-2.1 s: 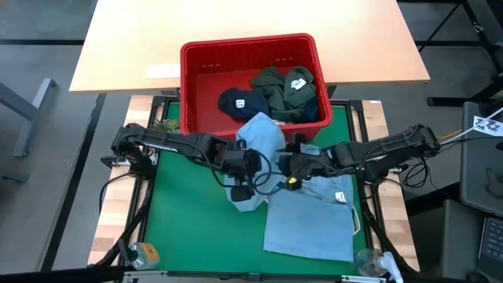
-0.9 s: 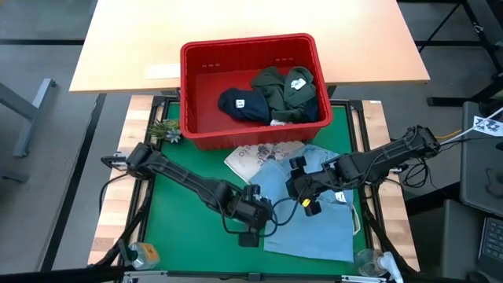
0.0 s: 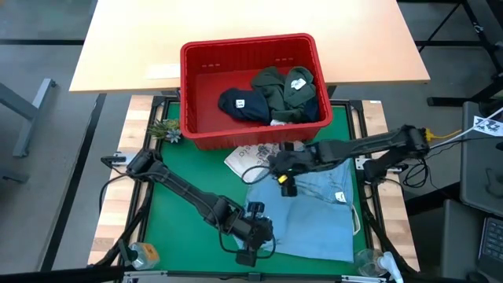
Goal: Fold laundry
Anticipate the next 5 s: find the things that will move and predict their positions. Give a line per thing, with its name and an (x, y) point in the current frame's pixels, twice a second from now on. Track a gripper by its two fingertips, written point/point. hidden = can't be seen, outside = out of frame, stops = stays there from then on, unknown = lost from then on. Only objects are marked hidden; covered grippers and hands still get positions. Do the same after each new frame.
robot's left gripper: (265, 237)/(264, 244) (260, 243)/(258, 250) (260, 242)/(258, 249) (251, 231)/(250, 239) (231, 208)/(231, 215) (259, 206)/(259, 213) (289, 213)/(287, 220) (292, 215)/(290, 221) (293, 216)/(291, 222) (294, 212)/(292, 218) (298, 209)/(297, 216)
robot's right gripper: (273, 179)/(273, 169) (266, 181)/(269, 171) (265, 186)/(268, 177) (259, 182)/(259, 181) (262, 219)/(262, 218) (306, 254)/(305, 253) (312, 260)/(310, 258) stops

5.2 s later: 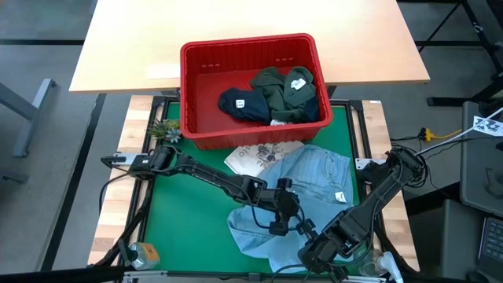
light blue jeans: (298, 209) (298, 209) (298, 209) (298, 209) (298, 209) (298, 208) (297, 206) (288, 197) (279, 186) (273, 181) (270, 178)
robot's left gripper: (298, 208)/(298, 214) (298, 200)/(297, 213) (294, 210)/(291, 222) (294, 211)/(292, 223) (297, 215)/(295, 225) (288, 218)/(288, 218) (239, 189)/(239, 189) (198, 161)/(198, 162) (182, 125)/(182, 126) (167, 103)/(167, 103) (164, 95)/(164, 95)
robot's right gripper: (312, 259)/(311, 257) (313, 258)/(312, 256) (313, 258)/(312, 256) (313, 257)/(312, 256) (314, 257)/(313, 255) (310, 252)/(309, 250) (277, 211)/(276, 209) (224, 128)/(224, 126) (211, 92)/(211, 90) (208, 94)/(208, 92) (210, 88)/(214, 80)

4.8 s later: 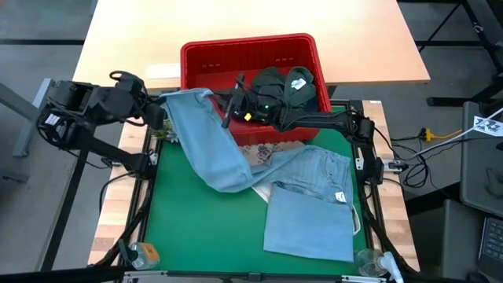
light blue jeans: (272, 180) (267, 175) (264, 172) (265, 173) (267, 177) (271, 188) (273, 193) stops
white printed tote bag: (288, 182) (288, 182) (288, 182) (288, 182) (289, 184) (293, 194) (295, 198) stops
robot's left gripper: (165, 98)/(166, 98) (159, 90)/(159, 90) (150, 88)/(151, 88) (156, 99)/(156, 100) (156, 100)/(156, 100) (157, 103)/(158, 103) (156, 100)/(156, 100) (157, 102)/(157, 103) (156, 104)/(156, 104) (158, 108)/(158, 108) (158, 108)/(158, 108)
robot's right gripper: (209, 91)/(210, 88) (216, 89)/(223, 76) (257, 143)/(257, 130) (287, 184)/(287, 172) (287, 187)/(290, 176) (300, 213)/(300, 202) (302, 221)/(301, 210) (288, 207)/(287, 196) (274, 183)/(276, 173) (289, 171)/(293, 161) (308, 173)/(311, 163)

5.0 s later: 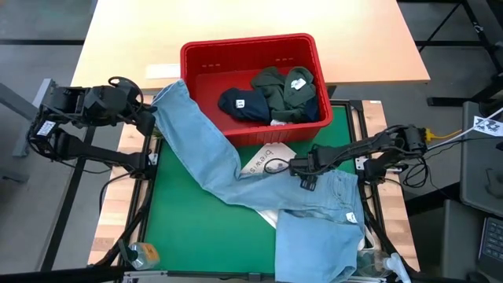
light blue jeans: (273, 193) (275, 194) (277, 194) (287, 200) (298, 209) stops
robot's left gripper: (158, 108)/(158, 108) (160, 117)/(161, 117) (171, 121)/(171, 121) (210, 149)/(210, 149) (255, 185)/(255, 186) (276, 199)/(276, 200) (274, 195)/(276, 200) (228, 199)/(230, 205) (211, 198)/(213, 203) (207, 190)/(210, 194) (206, 186)/(206, 186)
robot's right gripper: (308, 173)/(311, 163) (319, 175)/(322, 165) (301, 171)/(303, 160) (274, 161)/(275, 148) (286, 162)/(288, 149) (302, 183)/(301, 170) (306, 192)/(305, 178) (303, 196)/(303, 183) (293, 195)/(293, 182) (289, 187)/(290, 175) (286, 180)/(288, 169)

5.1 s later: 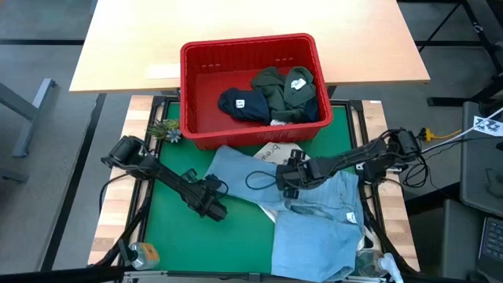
light blue jeans: (297, 210) (288, 210) stops
robot's left gripper: (201, 187)/(201, 187) (184, 190)/(184, 190) (176, 201)/(176, 201) (178, 209)/(178, 209) (185, 211)/(186, 213) (201, 193)/(202, 195) (207, 184)/(208, 186) (204, 184)/(206, 186) (202, 184)/(203, 185) stops
robot's right gripper: (284, 178)/(287, 167) (287, 175)/(290, 164) (298, 198)/(298, 187) (305, 202)/(304, 191) (303, 200)/(302, 188) (288, 193)/(288, 181) (281, 186)/(280, 175) (274, 189)/(274, 177) (272, 176)/(272, 175) (273, 174)/(273, 173) (274, 176)/(274, 171)

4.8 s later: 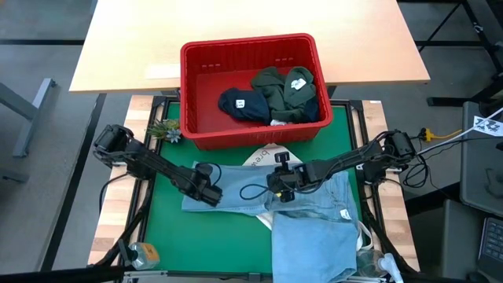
robot's left gripper: (201, 182)/(201, 182) (201, 182)/(201, 182) (203, 182)/(203, 182) (205, 179)/(205, 179) (206, 177)/(206, 177) (205, 175)/(205, 175) (201, 171)/(201, 171) (198, 167)/(198, 167) (205, 171)/(205, 171) (208, 172)/(208, 172) (203, 170)/(203, 170)
robot's right gripper: (274, 176)/(274, 173) (276, 171)/(276, 161) (279, 200)/(281, 189) (268, 208)/(273, 201) (260, 212)/(267, 207) (255, 208)/(262, 204) (261, 211)/(262, 210) (266, 218)/(268, 216) (263, 212)/(264, 212) (254, 199)/(254, 198) (262, 217)/(262, 217)

